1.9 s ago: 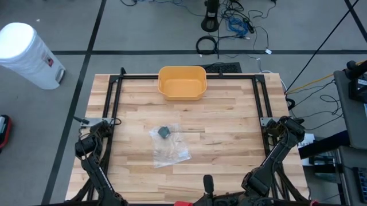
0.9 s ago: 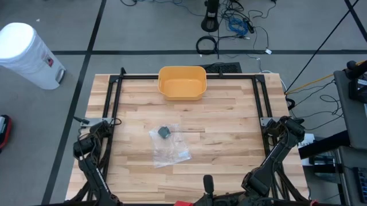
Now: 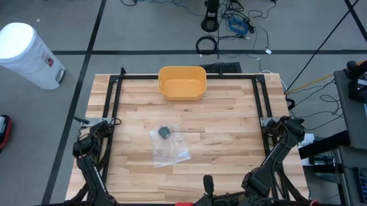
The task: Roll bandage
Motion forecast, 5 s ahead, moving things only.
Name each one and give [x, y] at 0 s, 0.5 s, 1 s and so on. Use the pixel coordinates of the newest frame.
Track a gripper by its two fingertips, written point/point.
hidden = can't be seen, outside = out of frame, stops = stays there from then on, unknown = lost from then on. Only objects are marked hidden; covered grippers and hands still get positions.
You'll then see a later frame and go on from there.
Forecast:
red bandage: [184, 205] hidden hidden hidden hidden hidden hidden [182, 204] [191, 199] [199, 194] [204, 185]
robot's left gripper: outside outside outside outside outside outside outside [177, 202]/[177, 202] [192, 195]/[192, 195] [197, 174]/[197, 174] [199, 160]/[199, 160]
robot's right gripper: outside outside outside outside outside outside outside outside outside outside [211, 195]/[210, 194]

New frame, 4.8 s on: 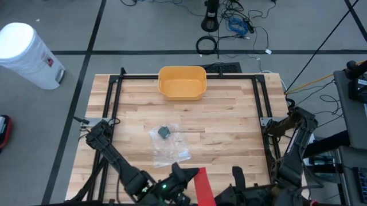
red bandage: [204, 191] [203, 176] [201, 171] [198, 170] [200, 163] [209, 146] [215, 140] [219, 137] [214, 140] [210, 142] [207, 143]
robot's left gripper: [199, 169]/[199, 169] [201, 151]/[201, 151] [194, 156]/[194, 159] [181, 169]/[182, 172] [171, 191]/[174, 196] [209, 199]/outside [195, 178]/[192, 188] [211, 163]/[210, 170] [200, 158]/[200, 164] [194, 151]/[194, 159] [193, 150]/[194, 159]
robot's right gripper: [211, 204]/[211, 203] [208, 183]/[207, 182] [204, 171]/[204, 169] [204, 164]/[203, 163] [194, 159]/[194, 157] [211, 140]/[211, 138] [218, 133]/[218, 132] [221, 135]/[221, 134] [218, 138]/[218, 137] [211, 141]/[210, 140] [209, 140]/[209, 139]

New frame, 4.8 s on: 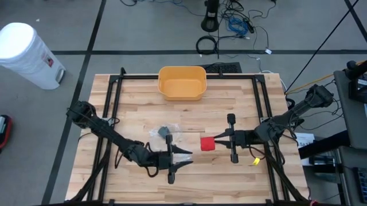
robot's left gripper: [193, 152]/[193, 160] [193, 149]/[194, 157] [193, 149]/[194, 158] [192, 148]/[193, 156] [195, 148]/[196, 157] [195, 146]/[196, 159] [196, 144]/[197, 158] [196, 141]/[198, 155] [196, 141]/[198, 155] [196, 144]/[197, 158] [201, 145]/[202, 159]

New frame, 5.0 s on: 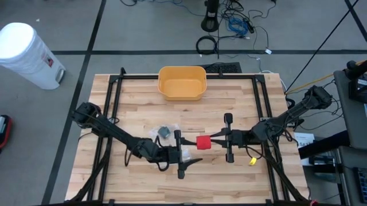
red bandage: [204, 142] [204, 144] [204, 144] [204, 144] [204, 144] [204, 144] [204, 144] [204, 145] [202, 149] [199, 152] [197, 154]
robot's left gripper: [201, 145]/[202, 159] [202, 145]/[203, 156] [204, 145]/[204, 153] [204, 148]/[204, 153] [202, 149]/[202, 154] [202, 149]/[202, 154] [202, 150]/[202, 153] [202, 150]/[202, 153] [200, 156]/[200, 158] [195, 160]/[195, 162] [194, 159]/[194, 161]
robot's right gripper: [206, 139]/[206, 138] [206, 139]/[206, 138] [206, 139]/[206, 138] [206, 140]/[206, 139] [206, 140]/[206, 139] [206, 140]/[206, 139] [206, 140]/[206, 139] [206, 141]/[206, 139] [211, 143]/[211, 137] [210, 165]/[210, 160] [200, 162]/[199, 163]

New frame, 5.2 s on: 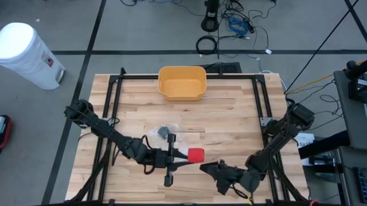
red bandage: [196, 155] [195, 156] [195, 156] [195, 157] [195, 158] [194, 159] [192, 163] [188, 164] [188, 161] [187, 162] [187, 165]
robot's left gripper: [194, 160]/[194, 162] [193, 163]/[193, 166] [193, 161]/[193, 163] [193, 161]/[193, 163] [193, 160]/[193, 163] [193, 158]/[193, 160] [188, 162]/[188, 164] [186, 157]/[186, 159] [186, 156]/[186, 158] [186, 159]/[186, 161] [185, 166]/[185, 168]
robot's right gripper: [201, 166]/[200, 168] [199, 158]/[197, 162] [197, 157]/[195, 161] [196, 155]/[193, 160] [194, 158]/[194, 159] [195, 172]/[195, 172] [195, 177]/[195, 177] [193, 183]/[193, 183] [190, 179]/[190, 179] stops

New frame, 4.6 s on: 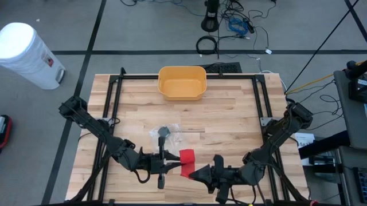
red bandage: [187, 162] [187, 166] [187, 167] [187, 167] [186, 169] [184, 173] [184, 173] [184, 174] [184, 176] stops
robot's left gripper: [186, 160]/[186, 162] [185, 167]/[185, 169] [185, 169]/[184, 172] [185, 170]/[184, 172] [184, 171]/[184, 174] [182, 175]/[182, 177] [182, 175]/[182, 177] [182, 175]/[182, 178] [182, 175]/[181, 180] [176, 177]/[174, 184] [173, 173]/[172, 181]
robot's right gripper: [189, 177]/[189, 177] [189, 177]/[189, 176] [188, 173]/[189, 172] [198, 173]/[199, 171] [198, 174]/[199, 172] [191, 172]/[193, 164] [187, 172]/[188, 164] [187, 171]/[187, 168] stops

